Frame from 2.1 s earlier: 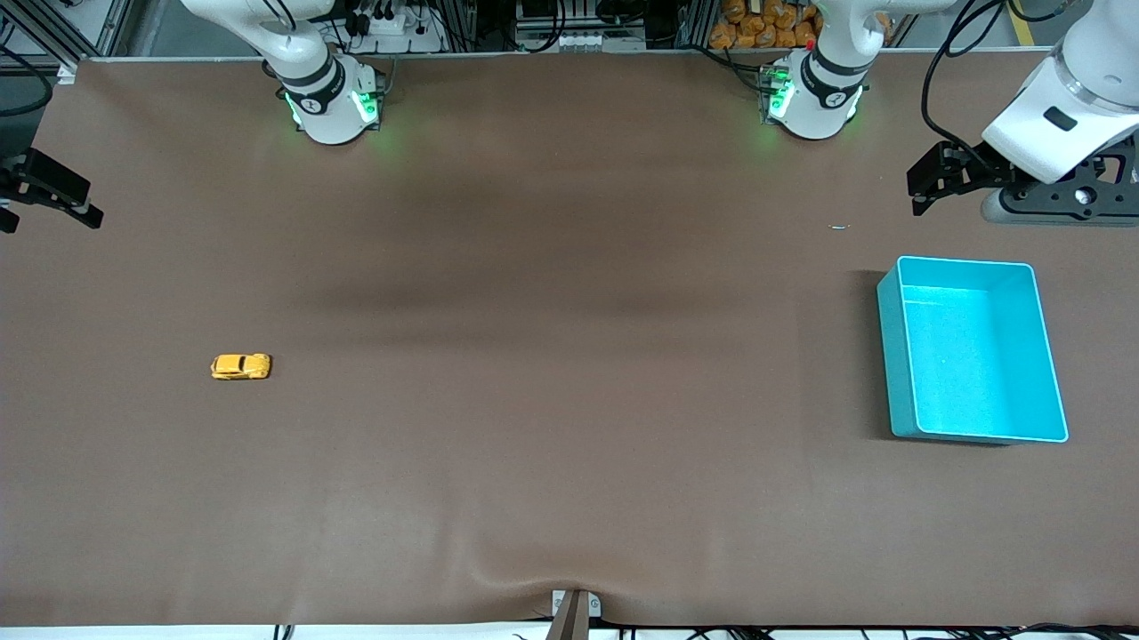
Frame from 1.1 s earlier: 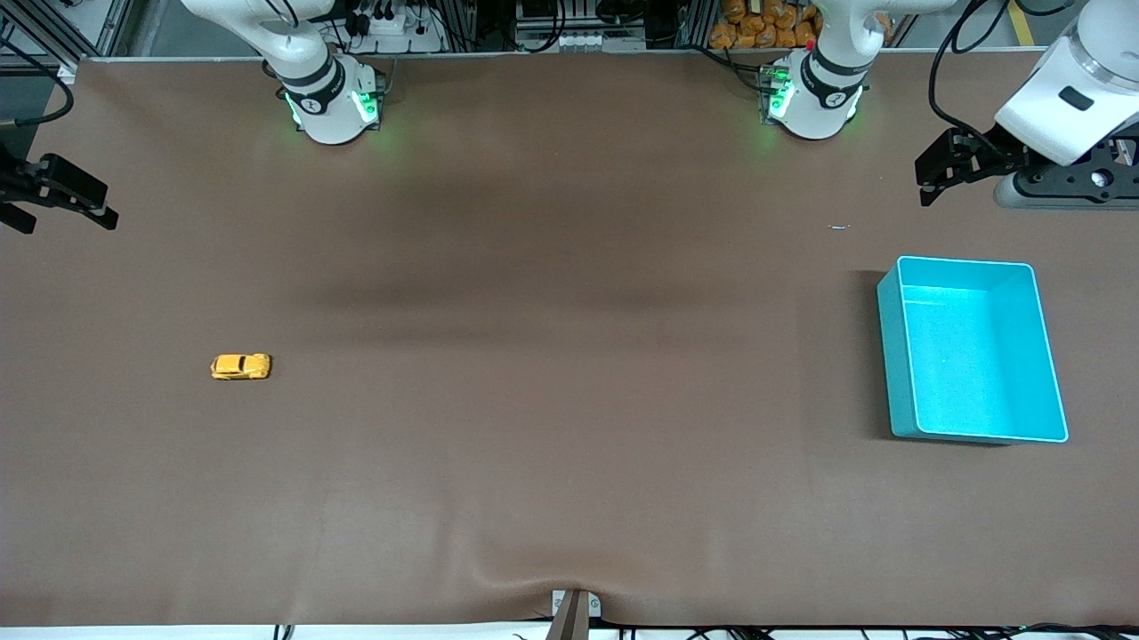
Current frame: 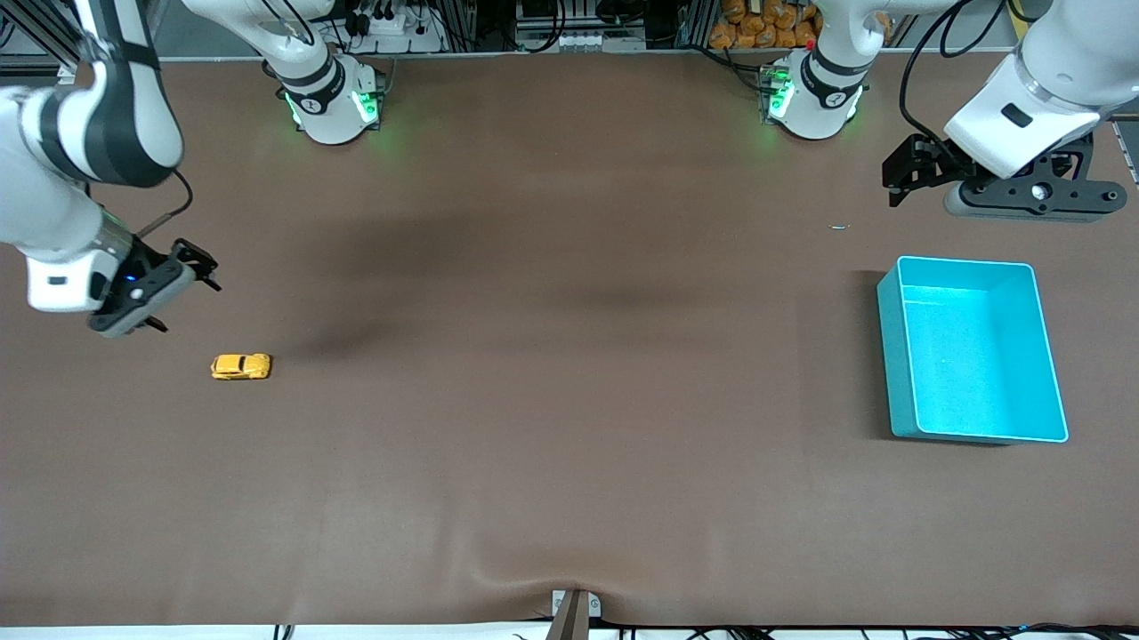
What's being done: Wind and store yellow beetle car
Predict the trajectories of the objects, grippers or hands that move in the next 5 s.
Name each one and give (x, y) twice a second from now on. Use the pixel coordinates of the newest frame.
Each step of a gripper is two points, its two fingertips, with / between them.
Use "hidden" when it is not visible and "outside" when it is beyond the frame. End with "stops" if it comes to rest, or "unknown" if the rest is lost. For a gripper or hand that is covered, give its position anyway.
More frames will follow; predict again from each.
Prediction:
yellow toy beetle car: (240, 366) (240, 366) (240, 366) (240, 366) (240, 366) (240, 366) (240, 366) (239, 366) (235, 366) (225, 366) (215, 366)
robot's right gripper: (165, 326)/(214, 288) (207, 351)/(228, 304) (228, 375)/(240, 329) (233, 384)/(241, 343) (238, 381)/(243, 346) (239, 379)/(244, 348) (237, 375)/(240, 352) (237, 374)/(239, 355) (232, 374)/(235, 355) (222, 374)/(225, 355) (210, 373)/(213, 355)

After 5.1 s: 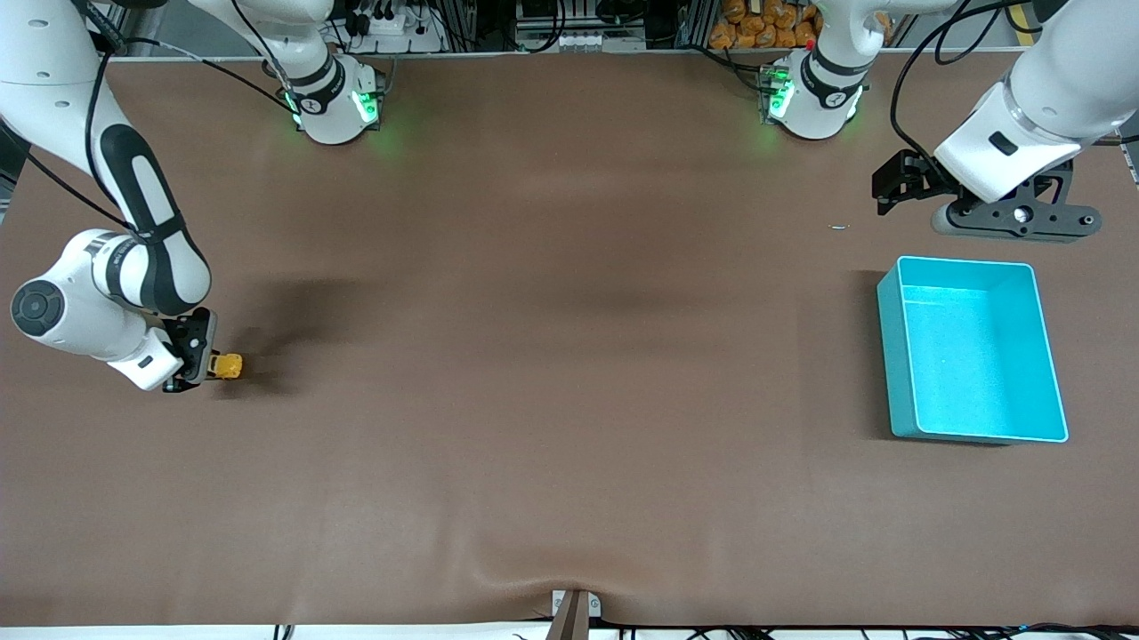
yellow toy beetle car: (214, 366) (203, 366) (193, 366) (183, 364) (176, 364) (207, 363) (257, 361) (440, 342) (615, 318) (698, 303) (721, 299)
robot's left gripper: (883, 209)/(960, 214) (886, 209)/(962, 215) (886, 209)/(962, 215) (886, 209)/(962, 215) (886, 209)/(962, 215) (886, 209)/(962, 215) (886, 209)/(962, 215) (882, 210)/(957, 216) (859, 232)/(928, 235) (828, 251)/(887, 236) (789, 260)/(839, 242)
robot's right gripper: (209, 373)/(212, 355) (197, 373)/(201, 354) (187, 373)/(191, 354) (178, 372)/(182, 354) (171, 373)/(174, 355) (166, 374)/(169, 355) (137, 388)/(148, 341) (137, 378)/(150, 332) (133, 373)/(150, 327) (118, 369)/(142, 325) (80, 352)/(122, 311)

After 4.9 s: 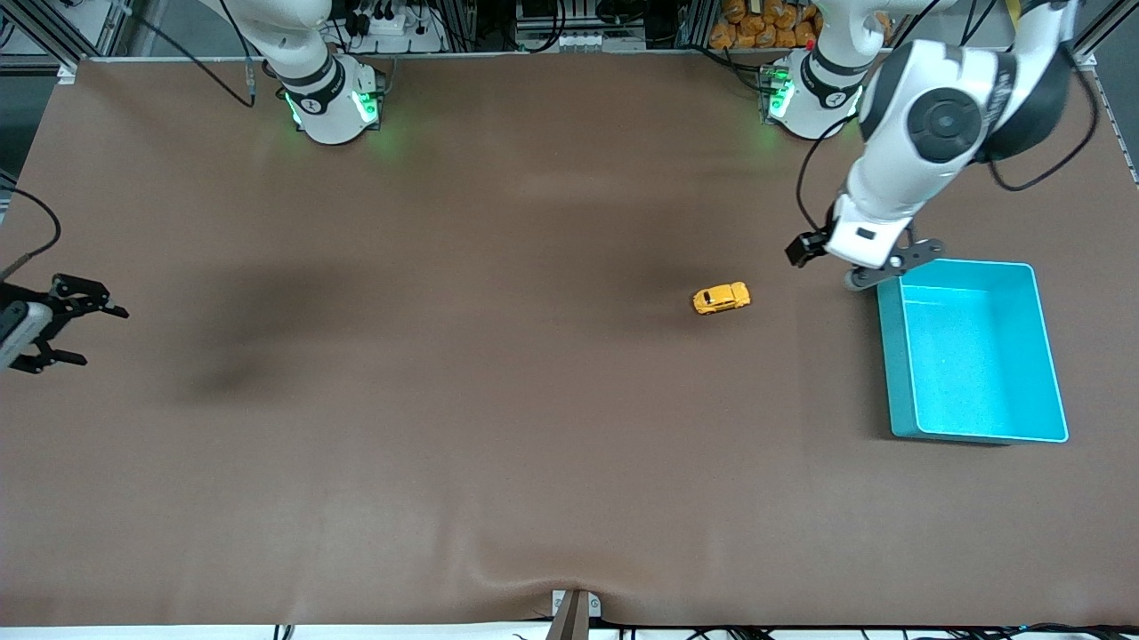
yellow toy beetle car: (721, 299) (721, 299) (721, 299) (721, 299) (721, 299) (721, 299) (724, 304) (761, 324) (853, 335) (946, 347) (1024, 357)
robot's left gripper: (800, 261)/(851, 242) (753, 249)/(806, 247) (736, 258)/(781, 281) (714, 278)/(749, 309) (706, 280)/(737, 312) (705, 279)/(736, 311) (711, 288)/(729, 304) (744, 315)/(767, 325) (791, 340)/(819, 340) (928, 347)/(955, 339) (1011, 359)/(1038, 351)
robot's right gripper: (87, 358)/(125, 315) (71, 307)/(125, 277) (35, 269)/(98, 255) (52, 256)/(126, 251) (57, 258)/(134, 253) (67, 247)/(141, 243) (52, 238)/(126, 235) stops

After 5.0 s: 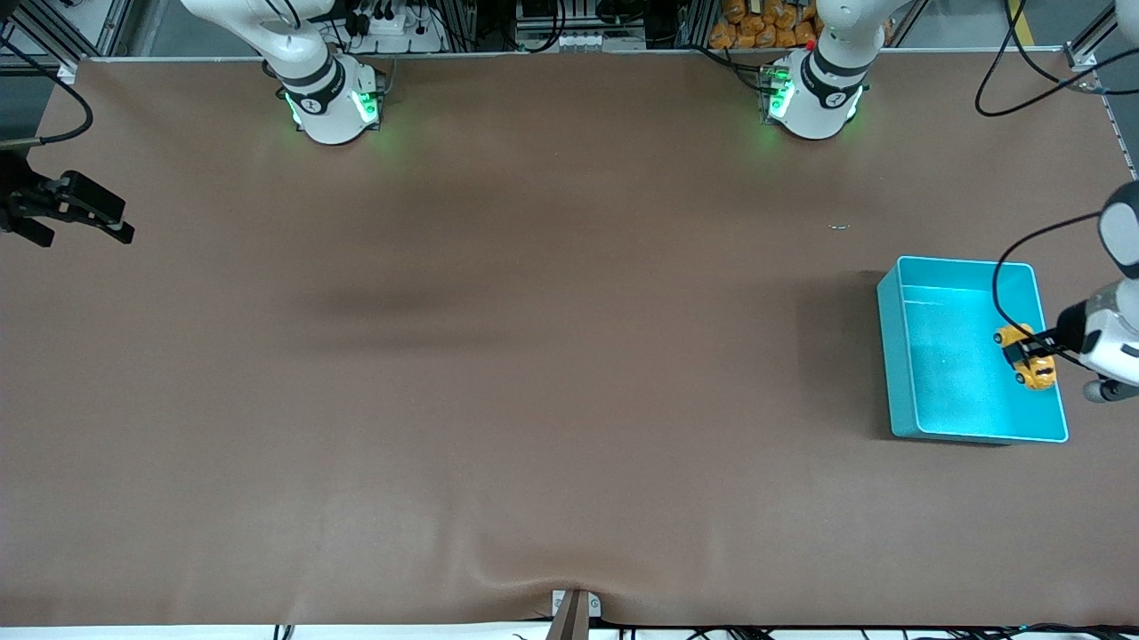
yellow toy beetle car: (1025, 357) (996, 361) (976, 352) (962, 360) (964, 364) (1001, 360) (967, 359) (956, 366) (948, 373) stops
robot's left gripper: (1009, 357)/(1035, 350) (982, 362)/(1006, 358) (962, 351)/(986, 348) (950, 360)/(974, 358) (951, 362)/(975, 361) (989, 359)/(1017, 358) (954, 356)/(979, 355) (936, 367)/(967, 367) (970, 373)/(1030, 373) (981, 333)/(1052, 332) (967, 243)/(1046, 244)
robot's right gripper: (54, 240)/(128, 236) (58, 242)/(132, 238) (55, 247)/(128, 244) (37, 256)/(110, 256) (40, 251)/(112, 250) (39, 247)/(112, 246) (43, 247)/(117, 246) stops

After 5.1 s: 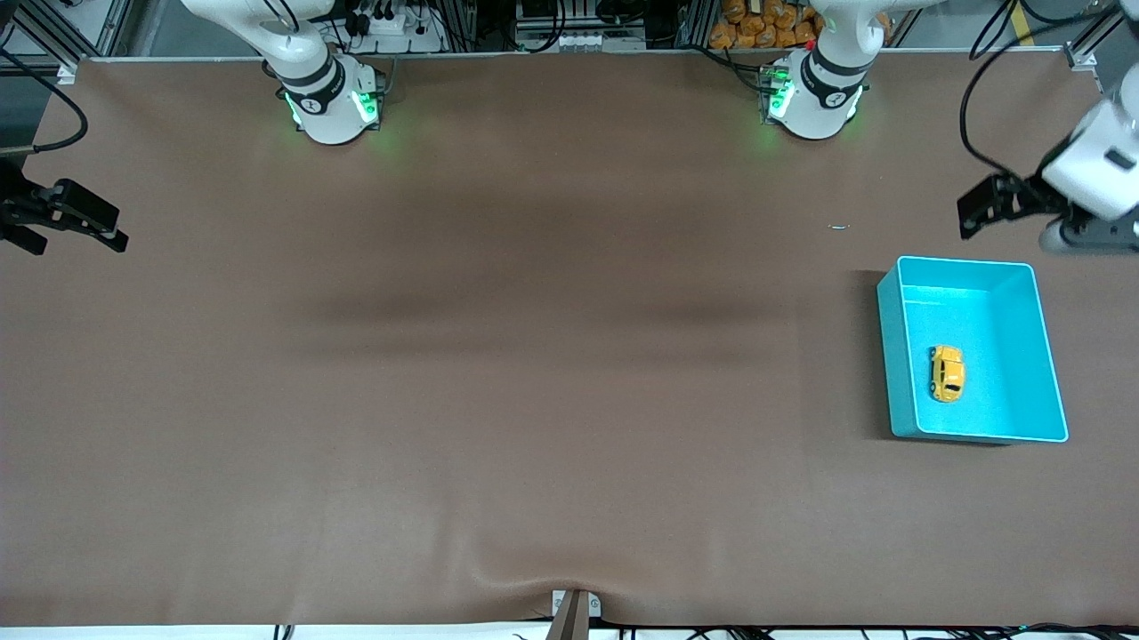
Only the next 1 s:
robot's left gripper: (966, 235)/(1046, 236) (971, 209)/(1052, 210) (968, 204)/(1048, 207)

